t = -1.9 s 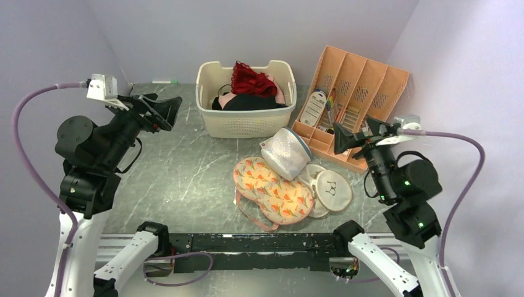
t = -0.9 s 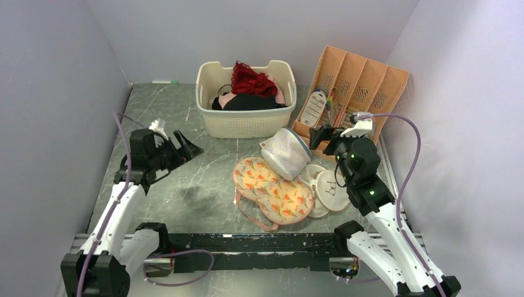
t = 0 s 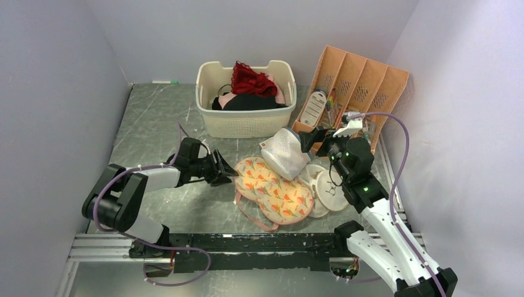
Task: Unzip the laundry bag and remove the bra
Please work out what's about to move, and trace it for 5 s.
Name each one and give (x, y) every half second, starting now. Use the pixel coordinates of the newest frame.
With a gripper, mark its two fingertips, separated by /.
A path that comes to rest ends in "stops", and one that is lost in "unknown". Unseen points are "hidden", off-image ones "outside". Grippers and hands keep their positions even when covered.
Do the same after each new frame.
peach patterned laundry bag: (273, 191) (269, 190) (203, 144) (206, 148) (209, 154) (202, 161) (199, 161) (200, 163) (214, 173) stops
robot's left gripper: (231, 181)/(238, 175) (235, 169)/(235, 169) (189, 127)/(189, 127) (164, 133)/(164, 133) (174, 121)/(174, 121) (164, 186)/(181, 168) (167, 152)/(185, 137) (176, 172)/(186, 155) (200, 195)/(213, 179) (199, 164)/(216, 151) (189, 188)/(205, 175)
robot's right gripper: (300, 131)/(323, 131) (298, 132)/(321, 132) (293, 132)/(315, 131) (287, 135)/(308, 133) (269, 151)/(286, 144) (254, 163)/(268, 153) (215, 196)/(230, 182) (211, 199)/(227, 187) (226, 181)/(246, 176) (230, 175)/(248, 173) (227, 178)/(242, 176)

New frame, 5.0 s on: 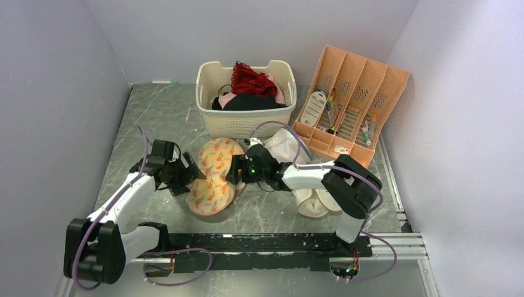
peach patterned laundry bag: (215, 176) (196, 181) (195, 183) (195, 185) (195, 183) (198, 179) (209, 169) (213, 166) (214, 169) (215, 172) (215, 173)
robot's left gripper: (190, 190)/(206, 178) (207, 200)/(222, 189) (210, 173)/(227, 164) (210, 162)/(229, 160) (203, 165)/(220, 165) (207, 173)/(225, 172) (219, 191)/(240, 197) (221, 187)/(234, 194) (232, 193)/(233, 193) stops
robot's right gripper: (226, 178)/(241, 176) (204, 162)/(219, 157) (231, 170)/(248, 162) (240, 177)/(257, 169) (224, 200)/(237, 197) (230, 187)/(231, 187) (244, 179)/(245, 179) (244, 184)/(245, 184) (244, 185)/(251, 183) (240, 197)/(251, 188) (236, 199)/(245, 193)

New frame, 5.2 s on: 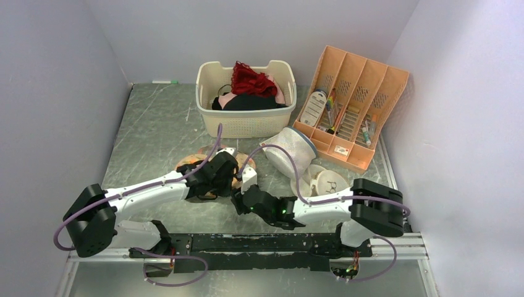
peach patterned laundry bag: (215, 173) (215, 173) (214, 174) (216, 176) (213, 177) (213, 172) (216, 170) (217, 169) (218, 168) (220, 170) (229, 173)
robot's left gripper: (231, 191)/(231, 191) (232, 192)/(232, 192) (233, 191)/(233, 191) (233, 191)/(233, 191) (224, 196)/(235, 197) (207, 193)/(224, 190) (214, 196)/(231, 190) (228, 197)/(232, 195) (224, 197)/(224, 197) (212, 202)/(214, 201) (201, 203)/(212, 199)
robot's right gripper: (232, 199)/(241, 192) (237, 192)/(241, 190) (244, 189)/(245, 188) (251, 183)/(252, 182) (250, 188)/(251, 187) (244, 198)/(245, 197) (240, 200)/(241, 199) (240, 200)/(241, 199) (247, 196)/(248, 195) (247, 197)/(248, 196) (236, 213)/(237, 212)

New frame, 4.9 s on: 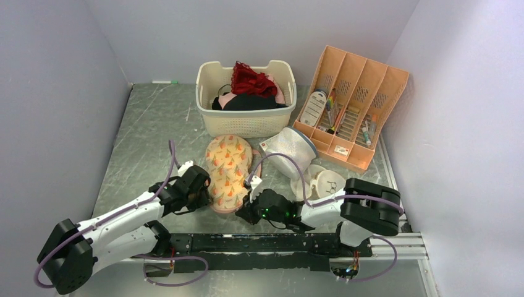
robot's left gripper: (202, 203)/(212, 199) (202, 207)/(217, 197) (202, 210)/(216, 197) (210, 213)/(224, 201) (221, 209)/(223, 208) (213, 204)/(213, 204) (198, 203)/(205, 200) (198, 210)/(215, 197) (216, 208)/(225, 200) (219, 204)/(219, 204) (202, 203)/(212, 196)
robot's right gripper: (236, 212)/(237, 211) (235, 211)/(236, 210) (236, 210)/(237, 209) (236, 208)/(237, 207) (237, 210)/(238, 209) (256, 191)/(257, 191) (241, 210)/(241, 209) (231, 204)/(232, 204) (229, 206)/(229, 206) (245, 195)/(245, 195) (248, 194)/(249, 194)

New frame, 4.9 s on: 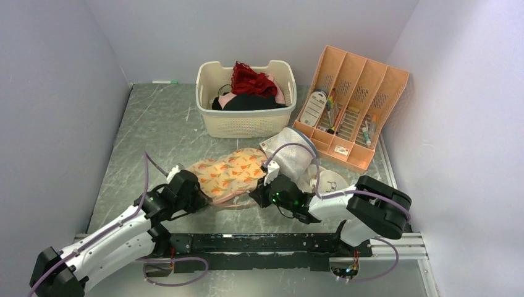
peach patterned laundry bag: (227, 176) (225, 176) (223, 176) (223, 176) (221, 176) (220, 176) (218, 176) (212, 172) (210, 171) (210, 171) (217, 173)
robot's left gripper: (207, 202)/(211, 199) (195, 197)/(212, 185) (220, 199)/(234, 187) (228, 195)/(234, 189) (225, 194)/(225, 194) (217, 195)/(217, 195) (207, 199)/(214, 194) (209, 210)/(223, 197) (216, 204)/(223, 198) (217, 201)/(217, 201) (216, 201)/(216, 201)
robot's right gripper: (250, 193)/(250, 193) (241, 195)/(241, 195) (238, 196)/(239, 195) (237, 198)/(238, 198) (238, 198)/(239, 198) (254, 194)/(255, 194) (253, 198)/(254, 198) (239, 200)/(239, 200) (232, 202)/(233, 202) (241, 198)/(242, 197) (250, 202)/(250, 201)

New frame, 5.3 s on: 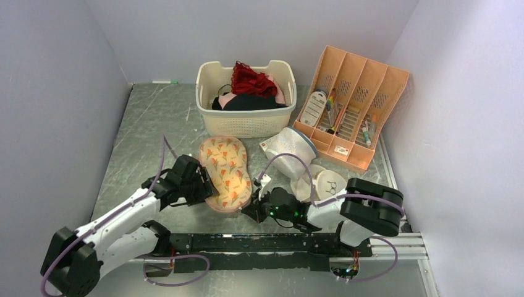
robot's left gripper: (204, 199)/(218, 193) (203, 212)/(219, 201) (216, 209)/(222, 204) (215, 206)/(215, 206) (212, 205)/(212, 205) (201, 202)/(220, 192) (193, 186)/(209, 178) (199, 192)/(202, 191) (194, 185)/(194, 185) (186, 171)/(186, 171) (237, 175)/(237, 175)
robot's right gripper: (242, 210)/(242, 209) (236, 204)/(236, 204) (235, 206)/(236, 206) (248, 206)/(248, 206) (252, 192)/(253, 192) (259, 195)/(265, 192) (256, 192)/(267, 186) (256, 192)/(267, 186) (255, 193)/(265, 188) (250, 189)/(262, 185) (277, 159)/(290, 156)

